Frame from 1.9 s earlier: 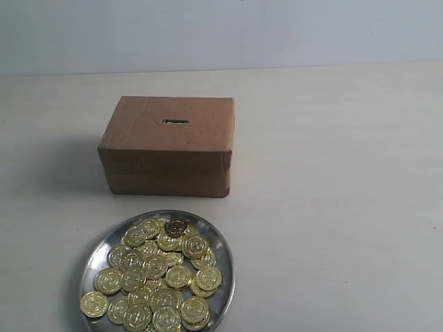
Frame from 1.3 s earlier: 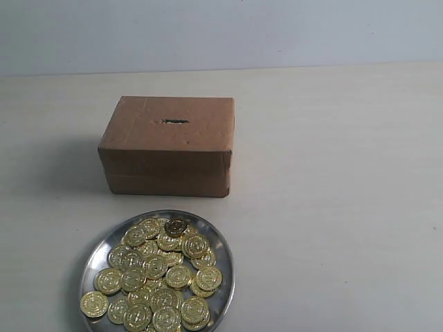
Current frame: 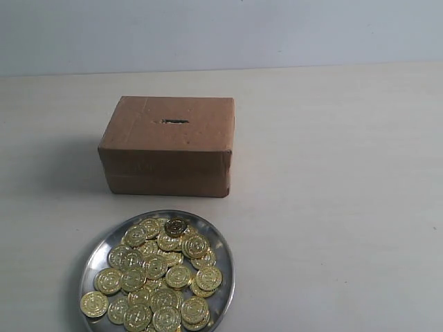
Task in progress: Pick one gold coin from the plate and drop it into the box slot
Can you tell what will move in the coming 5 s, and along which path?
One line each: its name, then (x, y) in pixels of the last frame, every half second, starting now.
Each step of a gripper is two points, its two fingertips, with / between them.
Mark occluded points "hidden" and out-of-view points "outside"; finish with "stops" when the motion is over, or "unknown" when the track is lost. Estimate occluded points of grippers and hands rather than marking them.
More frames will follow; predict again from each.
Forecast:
robot's right gripper: outside outside outside (366, 72)/(366, 72) (318, 72)/(318, 72) (369, 44)/(369, 44) (242, 179)/(242, 179) (189, 265)/(189, 265) (195, 316)/(204, 290) (160, 308)/(168, 270) (159, 317)/(184, 288)

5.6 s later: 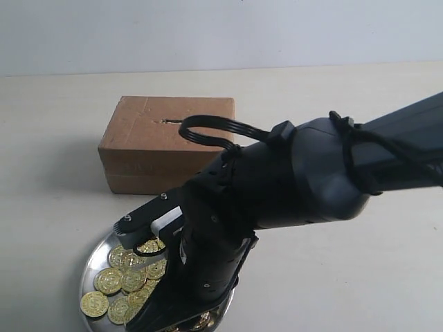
robot's right gripper: (172, 326)/(199, 303) (171, 325)/(203, 296) (172, 325)/(205, 296) (173, 327)/(206, 299) (179, 329)/(207, 304) (182, 327)/(205, 306) (181, 325)/(203, 305) (173, 328)/(203, 301) outside/(201, 306) (176, 329)/(203, 301) (179, 328)/(204, 300)

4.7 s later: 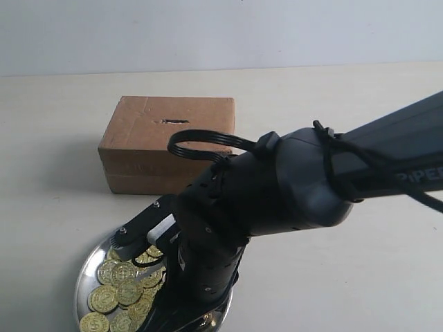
robot's left gripper: outside outside outside outside outside outside (65, 236)/(65, 236) (106, 244)/(106, 243) (132, 266)/(141, 239) (154, 267)/(164, 246) (158, 270)/(167, 251)
robot's right gripper: (178, 328)/(204, 299) (180, 327)/(203, 301) (180, 325)/(204, 299) (176, 315)/(200, 288) (153, 298)/(175, 266) (159, 306)/(179, 272) (163, 299)/(180, 261) (161, 300)/(175, 258) (158, 296)/(173, 253) (158, 296)/(172, 253) (152, 290)/(167, 248)

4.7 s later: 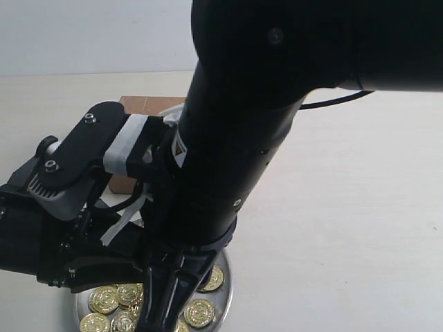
robot's left gripper: (158, 271)/(167, 251) (158, 270)/(167, 251) (160, 264)/(168, 247) (163, 256)/(166, 248) (164, 253)/(164, 252) (164, 253)/(164, 252) (164, 251)/(165, 250) (166, 181)/(167, 181) (162, 90)/(162, 91) (181, 116)/(181, 117) (183, 120)/(182, 121)
robot's right gripper: (155, 293)/(170, 250) (146, 286)/(162, 243) (136, 276)/(153, 235) (132, 272)/(150, 231) (131, 274)/(148, 233) (120, 278)/(146, 220) (147, 275)/(171, 211) (221, 232)/(222, 228) (251, 214)/(251, 214) (247, 222)/(247, 221) (246, 223)/(246, 223)

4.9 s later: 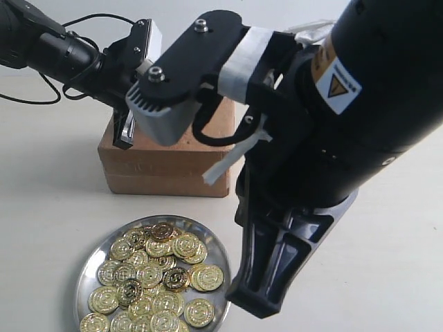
robot's left gripper: (182, 119)/(182, 120) (183, 119)/(183, 120) (185, 118)/(185, 120) (185, 109)/(184, 126) (185, 109)/(184, 126) (184, 102)/(183, 119) (173, 64)/(173, 64) (93, 112)/(93, 113) (41, 148)/(41, 149) outside (6, 255)/(7, 255)
robot's right gripper: (246, 223)/(246, 223) (245, 224)/(245, 224) (244, 225)/(245, 225) (244, 225)/(245, 225) (244, 225)/(245, 225) (243, 228)/(243, 228) (290, 53)/(290, 53) (385, 104)/(385, 104) (387, 106)/(388, 105) outside outside

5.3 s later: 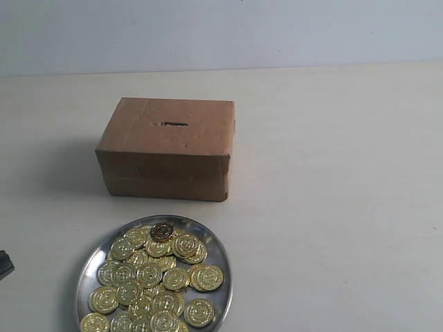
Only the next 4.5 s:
robot's left gripper: (11, 259)/(11, 259) outside outside outside outside outside outside outside outside outside

